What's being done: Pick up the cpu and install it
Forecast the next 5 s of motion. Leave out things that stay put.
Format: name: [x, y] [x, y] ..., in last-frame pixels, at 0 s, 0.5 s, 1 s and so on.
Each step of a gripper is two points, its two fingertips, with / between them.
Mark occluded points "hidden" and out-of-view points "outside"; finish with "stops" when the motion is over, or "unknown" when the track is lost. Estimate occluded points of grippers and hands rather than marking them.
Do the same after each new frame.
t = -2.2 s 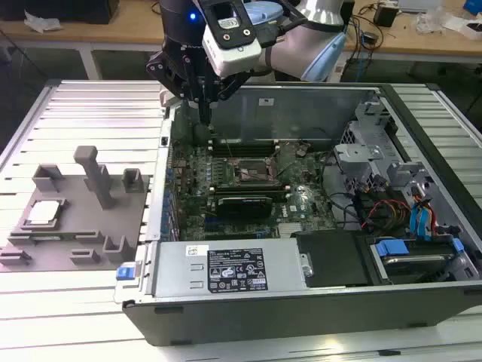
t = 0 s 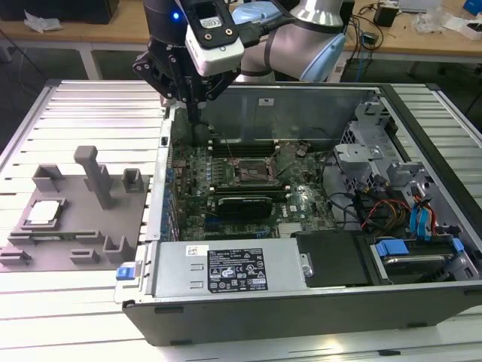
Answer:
gripper: [195, 122]/[195, 122] [192, 122]/[191, 122] [190, 122]/[190, 122] [189, 122]/[188, 122] [187, 122]/[187, 122] [183, 122]/[183, 122] [181, 122]/[181, 122] [176, 122]/[176, 122] [172, 122]/[171, 122] [166, 122]/[165, 122] [159, 122]/[158, 122]

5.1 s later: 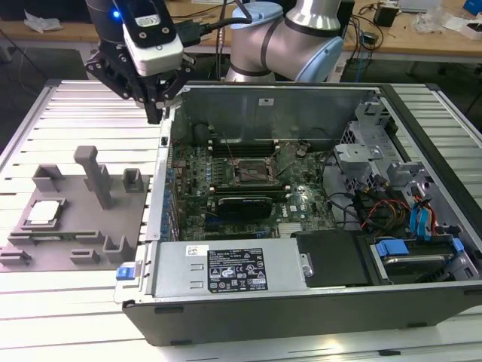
gripper: [157, 122]/[157, 122] [148, 122]/[148, 122] [140, 122]/[140, 122] [130, 122]/[129, 122] [120, 122]/[120, 122] [113, 122]/[113, 122] [107, 122]/[106, 122] [97, 122]/[97, 122] [90, 122]/[89, 122] [82, 122]/[81, 122] [72, 122]/[72, 122]

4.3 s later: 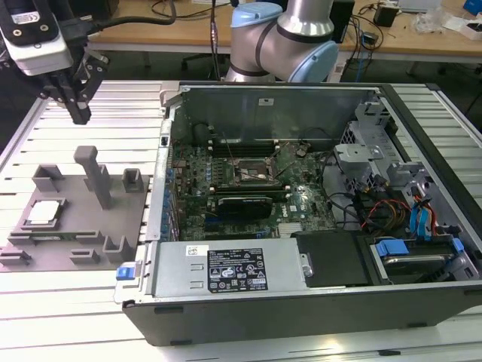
gripper: [84, 122]/[84, 122] [76, 122]/[75, 122] [66, 122]/[66, 122] [58, 122]/[57, 122] [51, 122]/[51, 122] [45, 122]/[44, 122] [38, 123]/[38, 123] [36, 130]/[36, 130] [37, 137]/[37, 137] [38, 140]/[37, 140] [38, 144]/[38, 144]

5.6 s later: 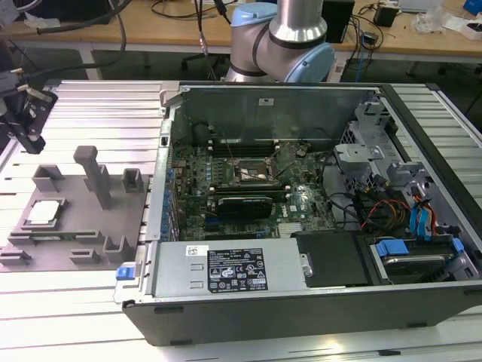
gripper: [39, 149]/[38, 149] [39, 156]/[39, 156] [40, 160]/[40, 160] [40, 164]/[40, 164] [40, 164]/[40, 164] [41, 165]/[40, 165] [41, 166]/[41, 166] [42, 167]/[42, 167] stops

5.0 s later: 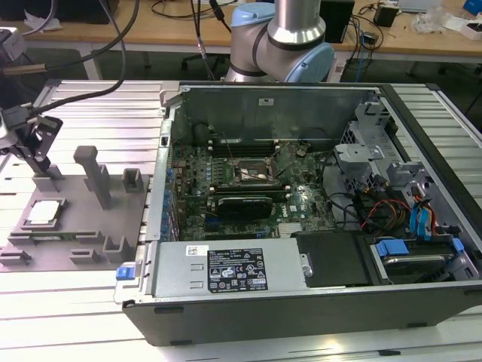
gripper: [44, 170]/[44, 170] [45, 171]/[45, 171] [46, 173]/[46, 173] [47, 180]/[47, 180] [47, 186]/[47, 186] [47, 190]/[46, 190] [46, 193]/[46, 193] [45, 196]/[45, 196] [42, 200]/[42, 200] [41, 205]/[41, 205] [41, 208]/[41, 208]

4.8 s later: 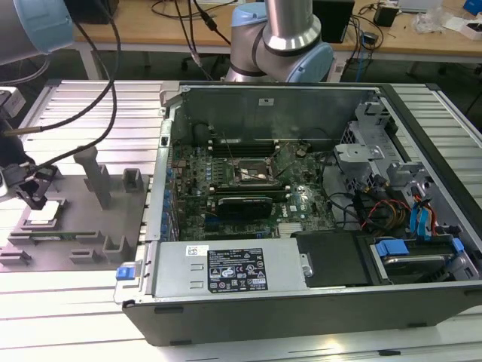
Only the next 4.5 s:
gripper: [41, 206]/[41, 206] [40, 209]/[40, 209] [39, 211]/[38, 211] [38, 211]/[38, 211] [38, 210]/[37, 210] [39, 210]/[36, 210] [49, 210]/[25, 209] [53, 209]/[19, 208] stops

